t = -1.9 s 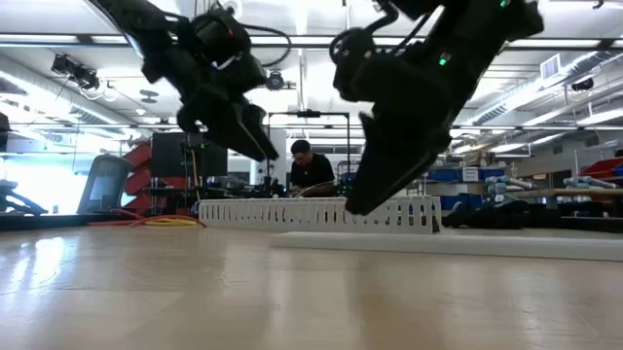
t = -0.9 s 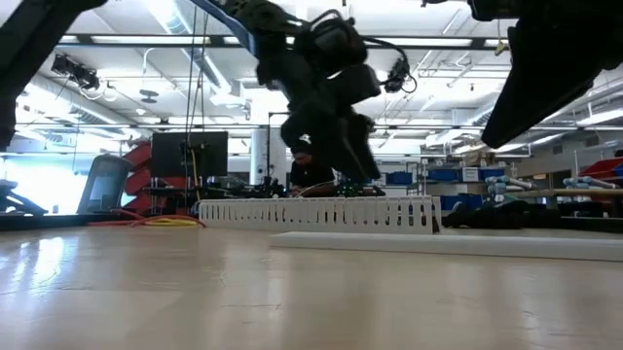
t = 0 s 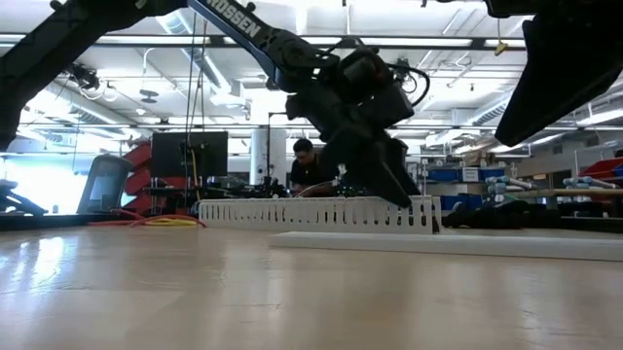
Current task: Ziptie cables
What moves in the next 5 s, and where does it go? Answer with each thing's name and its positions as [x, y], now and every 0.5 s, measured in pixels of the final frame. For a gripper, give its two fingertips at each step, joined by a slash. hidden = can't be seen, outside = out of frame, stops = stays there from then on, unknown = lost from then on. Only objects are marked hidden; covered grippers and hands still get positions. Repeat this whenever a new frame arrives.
white slotted cable duct: [319, 214] [312, 214] [297, 213] [265, 208] [218, 204] [197, 212] stops
long white duct cover: [452, 246] [452, 246] [452, 246] [452, 246] [452, 246] [452, 246] [452, 246] [452, 245] [455, 244] [458, 231] [459, 211]
red and yellow cables: [149, 220] [147, 220] [145, 220] [142, 220] [133, 221] [123, 222] stops
robot's left gripper: [419, 198]/[407, 202] [405, 212]/[393, 215] [372, 213]/[365, 212] [346, 214]/[339, 208] [303, 192]/[296, 188] [277, 213]/[270, 211] stops
robot's right gripper: [502, 140]/[506, 143] [496, 137]/[500, 140] [442, 136]/[447, 138] [416, 181]/[422, 179] [407, 185]/[413, 182] [325, 167]/[335, 174] [310, 178]/[325, 190] [314, 261]/[329, 253] [314, 262]/[328, 256] [313, 214]/[329, 208] [301, 192]/[320, 190]

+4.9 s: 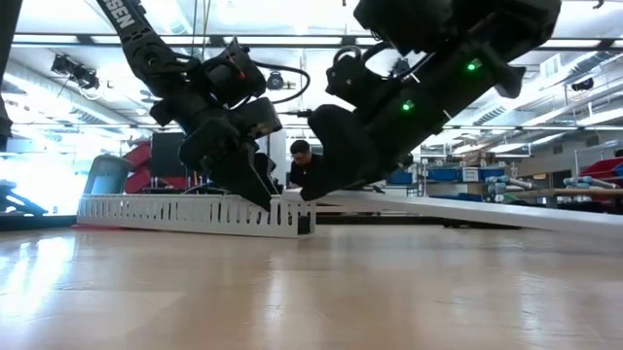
robot's left gripper: [281, 213]/[271, 211] [281, 213]/[271, 211] [280, 214]/[269, 211] [278, 215]/[268, 213] [289, 207]/[275, 208] [290, 210]/[274, 211] [285, 220]/[271, 218] [268, 209]/[256, 204] [267, 195]/[252, 190] [281, 183]/[266, 180] [276, 188]/[261, 184]
robot's right gripper: [304, 194]/[323, 191] [307, 208]/[324, 205] [304, 213]/[321, 213] [305, 215]/[321, 215] [307, 218]/[323, 218] [307, 218]/[323, 218] [306, 218]/[322, 218] [305, 217]/[321, 218] [301, 213]/[318, 215] [299, 211]/[316, 213] [296, 214]/[315, 218]

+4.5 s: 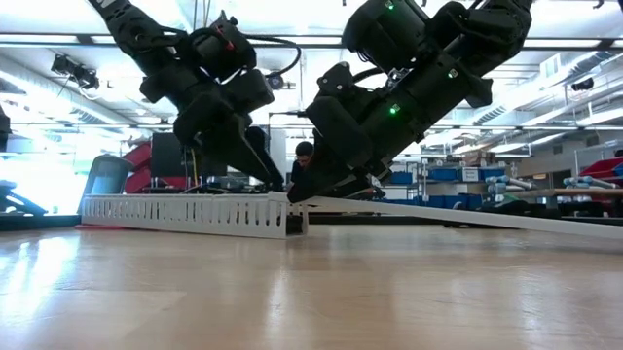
robot's left gripper: [281, 183]/[266, 180] [276, 188]/[261, 184] [275, 189]/[257, 186] [270, 205]/[243, 205] [273, 209]/[254, 211] [271, 209]/[255, 210] [271, 209]/[255, 210] [274, 208]/[260, 211] [270, 204]/[251, 206] [253, 213]/[232, 217] [259, 209]/[237, 211]
robot's right gripper: [299, 211]/[316, 213] [296, 214]/[315, 218] [290, 177]/[308, 186] [289, 156]/[306, 168] [292, 154]/[309, 165] [298, 166]/[302, 168] [284, 195]/[284, 195] [263, 177]/[263, 177] [261, 175]/[261, 175] [291, 147]/[291, 147] [303, 164]/[303, 164]

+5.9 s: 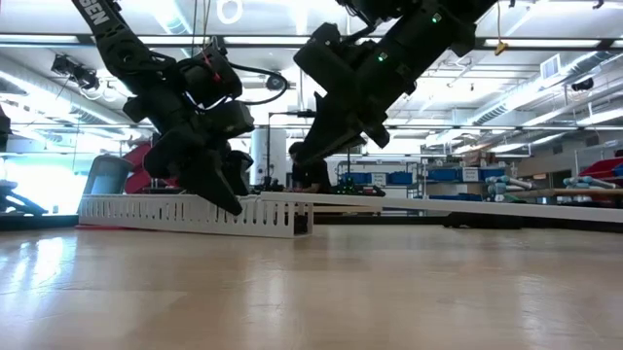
long white duct cover: [446, 206] [436, 196] [437, 198] [438, 200] [439, 201] [439, 199] [430, 197] [424, 200] stops
robot's left gripper: [253, 212]/[238, 213] [253, 212]/[239, 213] [255, 211]/[242, 214] [251, 198]/[236, 204] [237, 201]/[220, 209] [239, 209]/[227, 214] [238, 210]/[226, 214] [239, 209]/[230, 213] [231, 189]/[218, 193] [216, 201]/[202, 208] [217, 205]/[207, 209]
robot's right gripper: [298, 161]/[298, 161] [279, 199]/[279, 199] [259, 186]/[259, 186] [261, 169]/[261, 169] [272, 164]/[272, 164] [273, 164]/[273, 164] [286, 197]/[286, 197] [267, 189]/[267, 189] [265, 187]/[265, 187] [263, 186]/[263, 186] [256, 177]/[256, 177]

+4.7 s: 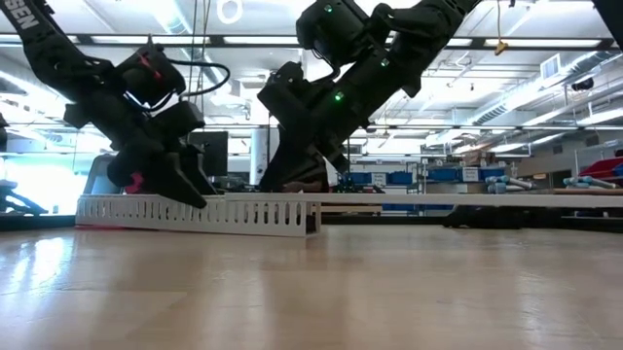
white slotted cable duct: [201, 214] [202, 214] [202, 214] [203, 214] [208, 209] [229, 213] [233, 214] stops
long white duct cover: [424, 199] [422, 198] [411, 198] [395, 198] [398, 196] [423, 199] [429, 199] [429, 199] [427, 199] [424, 199] [417, 199]
robot's left gripper: [216, 201]/[203, 207] [218, 204]/[209, 207] [219, 203]/[211, 206] [221, 201]/[213, 203] [230, 191]/[227, 188] [258, 212]/[256, 210] [267, 214]/[258, 215] [245, 185]/[233, 187] [251, 192]/[243, 198] [250, 218]/[242, 223] [250, 218]/[243, 222]
robot's right gripper: [262, 185]/[262, 185] [264, 191]/[264, 191] [213, 151]/[213, 151] [255, 203]/[255, 203] [253, 159]/[253, 159] [285, 130]/[285, 130] [297, 135]/[297, 135] [298, 135]/[298, 135] [296, 132]/[296, 132] [295, 130]/[295, 130] [307, 184]/[307, 184]

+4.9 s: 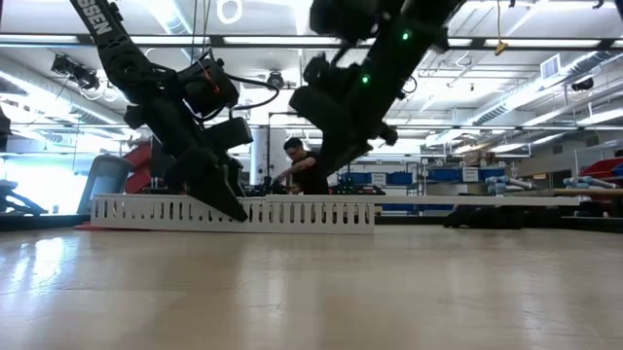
long white duct cover: [422, 199] [393, 199] [392, 199] [392, 199] [391, 199] [388, 199] [383, 200] stops
robot's left gripper: [249, 218]/[243, 222] [252, 217]/[246, 220] [252, 213]/[243, 218] [227, 197]/[216, 201] [219, 207]/[209, 215] [220, 207]/[212, 212] [224, 210]/[217, 213] [230, 210]/[224, 214] [238, 208]/[233, 211] [238, 208]/[233, 211] [245, 207]/[239, 211]
robot's right gripper: [317, 174]/[317, 174] [249, 180]/[249, 180] [253, 140]/[253, 140] [256, 136]/[256, 136] [256, 137]/[256, 137] [293, 177]/[293, 177] [242, 203]/[242, 203] [308, 191]/[308, 191] [254, 168]/[254, 168] [297, 178]/[297, 178] [296, 177]/[296, 177]

